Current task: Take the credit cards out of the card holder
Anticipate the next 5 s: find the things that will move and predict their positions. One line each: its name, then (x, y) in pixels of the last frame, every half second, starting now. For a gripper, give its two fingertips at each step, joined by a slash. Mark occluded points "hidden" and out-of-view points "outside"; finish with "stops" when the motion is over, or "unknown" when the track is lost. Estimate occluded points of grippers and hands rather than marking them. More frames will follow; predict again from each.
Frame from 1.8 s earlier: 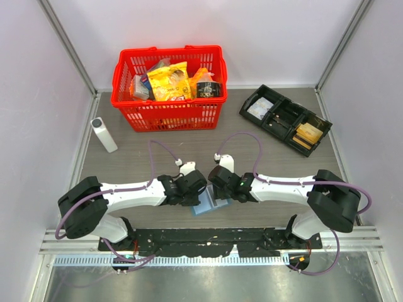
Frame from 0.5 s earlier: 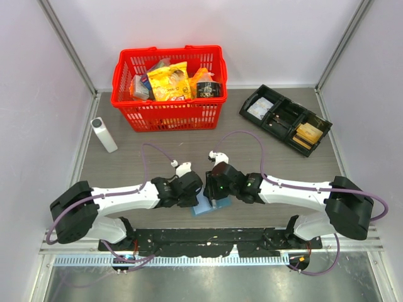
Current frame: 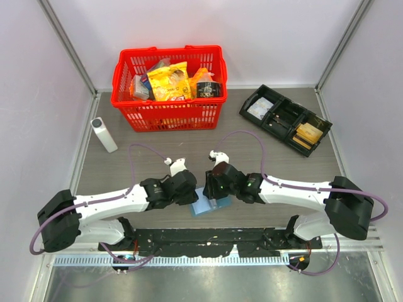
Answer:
robot's right gripper: (204, 193)/(210, 192) (202, 195)/(207, 194) (202, 195)/(208, 193) (213, 193)/(218, 192) (219, 184)/(225, 183) (218, 191)/(223, 191) (221, 190)/(226, 190) (209, 191)/(213, 190) (208, 199)/(212, 199) (209, 199)/(211, 199) (211, 198)/(211, 198)

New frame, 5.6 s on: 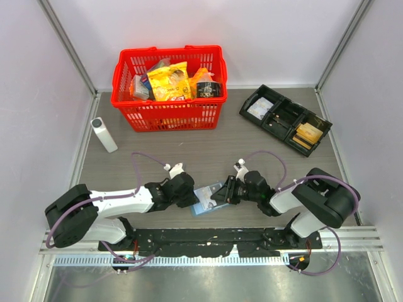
white credit card: (208, 198) (214, 189) (221, 181) (222, 176) (219, 174) (215, 171) (210, 166) (211, 153) (213, 149) (234, 134) (259, 118)
robot's left gripper: (197, 200)/(198, 200) (198, 200)/(198, 200) (196, 199)/(198, 199) (190, 164)/(207, 167) (209, 156)/(217, 172) (212, 172)/(212, 175) (204, 163)/(204, 163) (205, 152)/(205, 152) (206, 151)/(206, 152) (185, 128)/(199, 136) (149, 121)/(172, 122)
robot's right gripper: (211, 197)/(214, 198) (212, 196)/(212, 196) (226, 183)/(226, 183) (229, 176)/(229, 176) (224, 171)/(224, 171) (221, 173)/(221, 173) (219, 168)/(225, 156) (214, 159)/(218, 150) (217, 153)/(217, 153) (237, 136)/(237, 136) (261, 116)/(261, 116)

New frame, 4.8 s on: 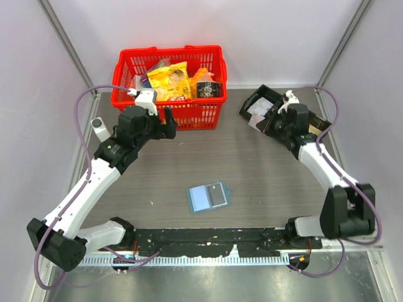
white credit card: (258, 123) (262, 106) (258, 108) stops
robot's left gripper: (155, 122)/(177, 123) (145, 122)/(169, 122) (145, 122)/(169, 122) (145, 122)/(168, 122) (148, 119)/(171, 118) (165, 155)/(184, 152) (189, 181)/(202, 179) (198, 194)/(205, 194) (194, 197)/(200, 197) (192, 199)/(196, 199) (194, 199)/(197, 199)
robot's right gripper: (257, 125)/(257, 125) (264, 103)/(264, 103) (255, 105)/(255, 105) (256, 108)/(261, 111) (264, 97)/(272, 101) (227, 141)/(236, 141) (214, 175)/(220, 174) (217, 190)/(222, 190) (218, 192)/(223, 192) (219, 194)/(225, 194) (218, 195)/(221, 194)

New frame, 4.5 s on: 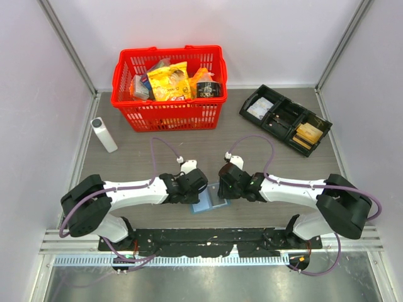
black credit card: (217, 195) (216, 195) (212, 195) (206, 198) (206, 198) (206, 198) (206, 198) (211, 193) (217, 189) (224, 179) (215, 175)
robot's left gripper: (192, 199)/(196, 199) (194, 199)/(197, 199) (194, 200)/(197, 200) (190, 198)/(193, 198) (198, 194)/(201, 193) (199, 199)/(201, 199) (200, 199)/(200, 199) (200, 199)/(200, 199) (200, 199)/(200, 199) (193, 195)/(204, 191) (187, 170)/(204, 159)
robot's right gripper: (219, 194)/(225, 194) (218, 194)/(221, 194) (208, 195)/(212, 195) (201, 200)/(206, 199) (210, 194)/(216, 193) (211, 195)/(216, 195) (210, 198)/(213, 198) (214, 196)/(214, 196) (221, 192)/(221, 192) (231, 180)/(231, 180) (220, 177)/(220, 177)

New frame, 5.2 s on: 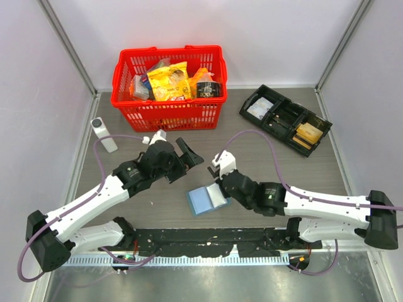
black credit card: (213, 174) hidden hidden (189, 177) (186, 173) (190, 170) (194, 163) (217, 146) (255, 133) (290, 123) (285, 120)
robot's left gripper: (186, 172)/(202, 159) (193, 174)/(205, 163) (201, 169)/(201, 169) (189, 170)/(189, 170) (183, 162)/(183, 162) (187, 160)/(187, 160) (186, 160)/(187, 160) (149, 149)/(165, 146) (132, 167)/(156, 166) (128, 168)/(152, 167) (126, 168)/(150, 166)
robot's right gripper: (218, 178)/(218, 178) (209, 179)/(209, 179) (205, 180)/(205, 180) (198, 188)/(210, 176) (203, 177)/(213, 171) (195, 176)/(197, 173) (198, 169)/(198, 169) (222, 150)/(222, 150) (264, 133)/(264, 133) (284, 124)/(284, 124) (281, 118)/(282, 119)

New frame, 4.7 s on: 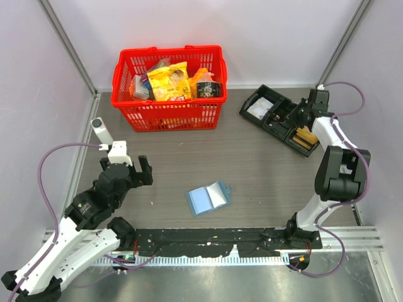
blue card holder: (208, 198) (208, 198) (208, 198) (208, 198) (208, 197) (208, 186) (208, 176) stops
robot's left gripper: (127, 168)/(151, 167) (126, 167)/(150, 166) (125, 167)/(149, 165) (125, 167)/(149, 165) (124, 167)/(148, 164) (122, 167)/(146, 164) (119, 167)/(143, 163) (106, 168)/(130, 160) (86, 178)/(106, 166) (84, 180)/(105, 167) (83, 181)/(104, 167)
robot's right gripper: (285, 119)/(285, 119) (283, 119)/(288, 124) (275, 114)/(283, 117) (222, 162)/(230, 162) (205, 196)/(213, 194) (203, 197)/(212, 194) (205, 154)/(214, 153) (269, 128)/(284, 133) (328, 146)/(346, 157) (324, 154)/(341, 164) (327, 155)/(344, 165)

